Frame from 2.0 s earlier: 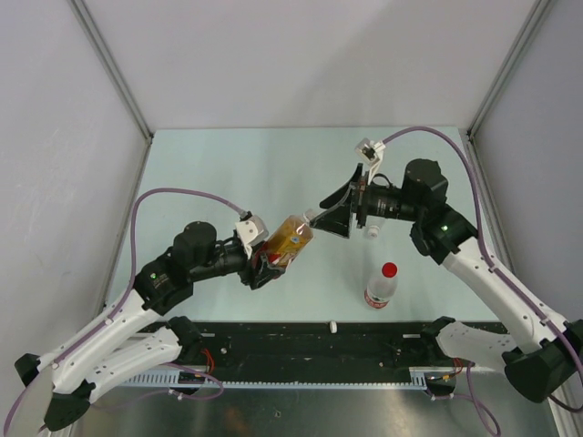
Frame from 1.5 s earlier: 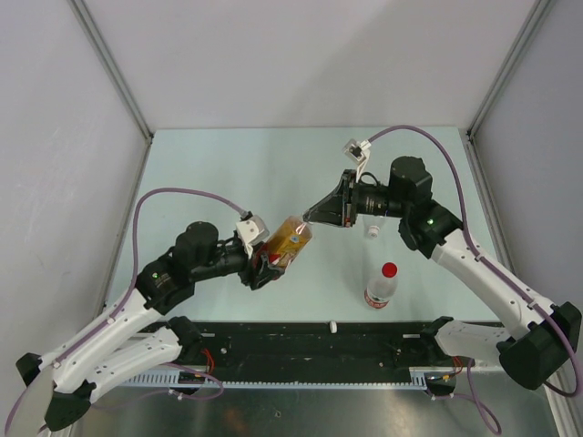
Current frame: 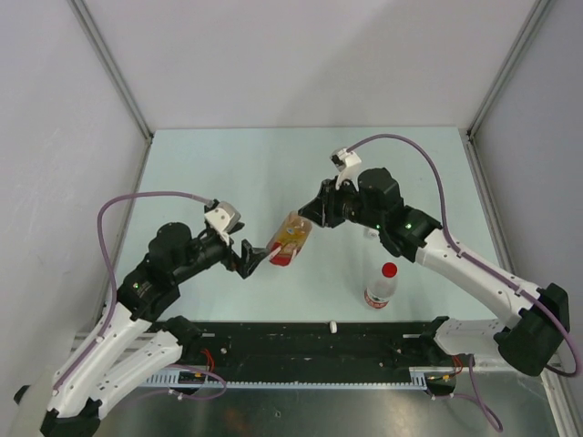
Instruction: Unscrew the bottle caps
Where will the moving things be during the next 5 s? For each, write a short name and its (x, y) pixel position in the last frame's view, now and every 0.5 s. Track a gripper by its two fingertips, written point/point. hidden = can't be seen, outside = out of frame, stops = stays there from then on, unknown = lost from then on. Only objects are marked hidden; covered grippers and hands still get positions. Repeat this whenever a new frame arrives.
amber bottle with yellow-red label: (291, 239) (287, 221) (309, 194) (307, 195) stops
robot's right gripper: (301, 210)/(306, 208) (301, 195)/(306, 192) (322, 173)/(328, 171) (310, 172)/(316, 170) (300, 181)/(314, 175) (296, 181)/(325, 169) (325, 193)/(356, 181) (357, 227)/(388, 220) (368, 250)/(399, 250) (369, 267)/(391, 266) (372, 261)/(384, 261)

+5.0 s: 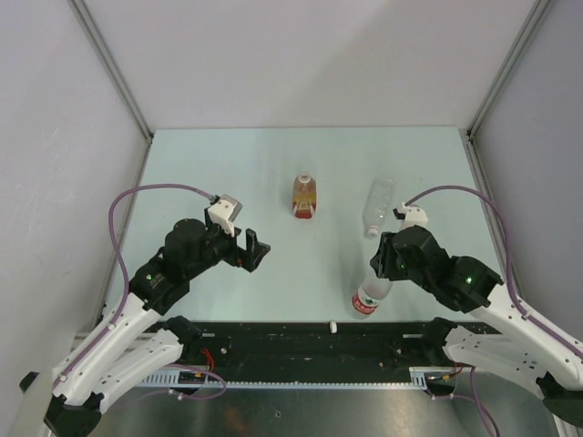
clear bottle with red label: (372, 292) (351, 280) (329, 267) (308, 254) (303, 250) (301, 246) (299, 242) (294, 243) (295, 249) (298, 257) (299, 259)
red bottle cap: hidden hidden hidden hidden hidden hidden (329, 208) (323, 212) (324, 220) (329, 231) (330, 234)
robot's left gripper: (242, 231)/(269, 246) (241, 231)/(268, 246) (248, 234)/(272, 252) (272, 247)/(287, 271) (284, 258)/(292, 280) (288, 263)/(293, 277) (284, 261)/(291, 277) (269, 259)/(281, 274) (264, 262)/(276, 278) (269, 270)/(280, 286) (269, 271)/(280, 287)
robot's right gripper: (373, 261)/(384, 261) (356, 245)/(367, 243) (331, 228)/(339, 226) (317, 213)/(322, 212) (310, 208)/(313, 207) (309, 206)/(313, 205) (319, 199)/(330, 193) (336, 194)/(349, 192) (335, 212)/(348, 216) (332, 227)/(343, 232) (329, 229)/(335, 234)

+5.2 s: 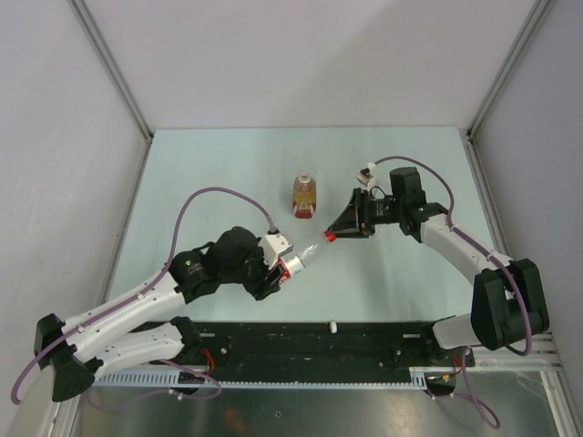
clear bottle with red label: (299, 259) (298, 259) (302, 256) (303, 258) (302, 271) (301, 267) (299, 262) (296, 253) (300, 242) (305, 231) (309, 228)
red bottle cap: (330, 235) (328, 235) (332, 229) (336, 230) (336, 240) (332, 235) (328, 229) (322, 217) (322, 207) (322, 197) (327, 196)
robot's left gripper: (268, 271)/(279, 288) (268, 272)/(278, 288) (272, 266)/(282, 284) (278, 271)/(286, 289) (286, 288)/(289, 307) (291, 310)/(286, 329) (295, 308)/(289, 328) (290, 268)/(294, 289) (285, 253)/(297, 269) (281, 254)/(298, 267) (286, 252)/(303, 264)
robot's right gripper: (328, 230)/(333, 234) (326, 230)/(329, 233) (331, 224)/(334, 224) (336, 227)/(338, 224) (336, 241)/(337, 233) (339, 263)/(337, 251) (341, 263)/(338, 248) (350, 232)/(352, 204) (339, 197)/(350, 191) (326, 194)/(339, 195) (321, 193)/(331, 196)

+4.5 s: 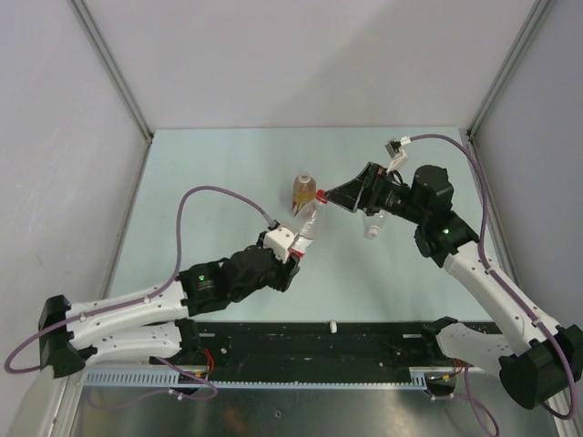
clear bottle with red label: (305, 230) (310, 228) (311, 228) (312, 227) (314, 233) (316, 247) (319, 262) (316, 272) (304, 273) (303, 259) (308, 239)
red bottle cap: (322, 196) (327, 196) (329, 198) (330, 196) (332, 200) (336, 211) (340, 222) (336, 232) (316, 233) (315, 219) (327, 199)
robot's left gripper: (282, 254)/(299, 267) (286, 252)/(304, 264) (285, 253)/(303, 265) (287, 252)/(305, 263) (287, 252)/(305, 264) (295, 261)/(311, 275) (312, 278)/(319, 297) (320, 302)/(318, 323) (315, 296)/(314, 317) (305, 277)/(308, 298) (304, 256)/(314, 273)
robot's right gripper: (324, 194)/(338, 196) (321, 193)/(331, 196) (324, 191)/(332, 194) (327, 188)/(332, 191) (328, 190)/(333, 192) (332, 197)/(335, 195) (337, 216)/(336, 208) (342, 243)/(339, 230) (344, 245)/(339, 224) (350, 242)/(348, 208) (346, 219)/(353, 198)

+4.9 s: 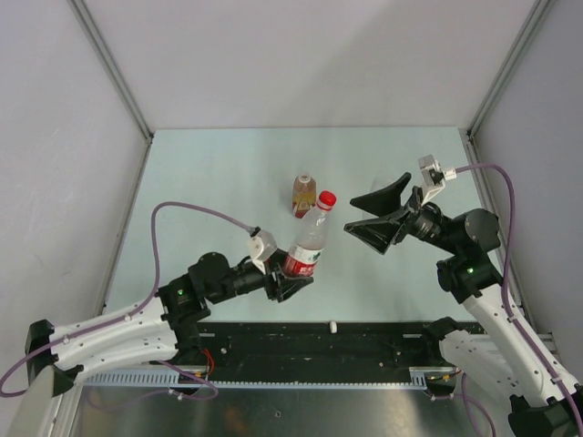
clear bottle with red label: (308, 239) (310, 237) (312, 235) (314, 232) (318, 236) (319, 237) (319, 238) (323, 250) (324, 278) (325, 292) (326, 297)
red bottle cap: (326, 199) (329, 199) (331, 199) (333, 199) (336, 204) (337, 205) (337, 205) (339, 211) (342, 233) (348, 248) (358, 241)
robot's left gripper: (303, 260)/(313, 277) (292, 256)/(307, 269) (289, 255)/(306, 267) (288, 255)/(305, 267) (290, 257)/(307, 269) (290, 258)/(307, 270) (293, 259)/(310, 271) (312, 269)/(324, 284) (327, 300)/(327, 320) (327, 315)/(321, 335) (327, 318)/(319, 338)
robot's right gripper: (346, 223)/(351, 200) (345, 205)/(357, 193) (337, 200)/(350, 199) (333, 198)/(344, 202) (332, 197)/(340, 201) (333, 198)/(337, 201) (332, 198)/(336, 199) (335, 205)/(337, 201) (336, 236)/(333, 226) (344, 254)/(339, 241) (355, 251)/(350, 237)

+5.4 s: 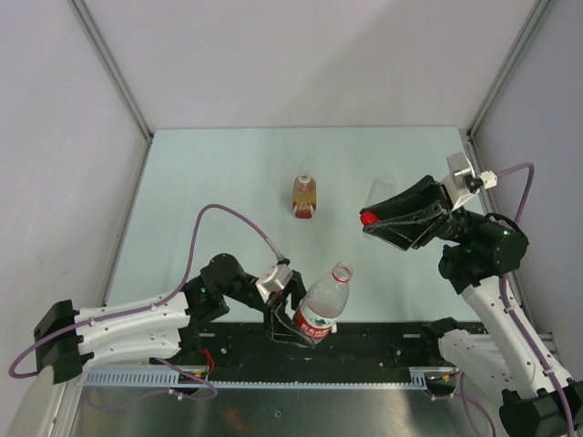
clear bottle with red label: (322, 303) (321, 295) (311, 278) (301, 260) (292, 243) (296, 245) (308, 253) (315, 258) (316, 257) (320, 251) (331, 239)
red bottle cap: (369, 218) (366, 207) (348, 226) (329, 246) (310, 266) (304, 270) hidden hidden hidden hidden (304, 270)
robot's left gripper: (326, 323)/(316, 344) (324, 312)/(318, 333) (302, 266)/(311, 282) (289, 264)/(302, 277) (289, 267)/(301, 279) (291, 268)/(303, 281) (305, 276)/(315, 291) (309, 279)/(318, 294) (308, 275)/(320, 296) (297, 260)/(315, 286) (282, 255)/(304, 277)
robot's right gripper: (365, 223)/(362, 210) (361, 209)/(362, 199) (339, 214)/(344, 210) (319, 254)/(326, 251) (315, 257)/(336, 248) (325, 243)/(344, 233) (335, 221)/(345, 207) (323, 221)/(329, 212) (323, 217)/(325, 214) (326, 219)/(329, 216) (333, 214)/(340, 210)

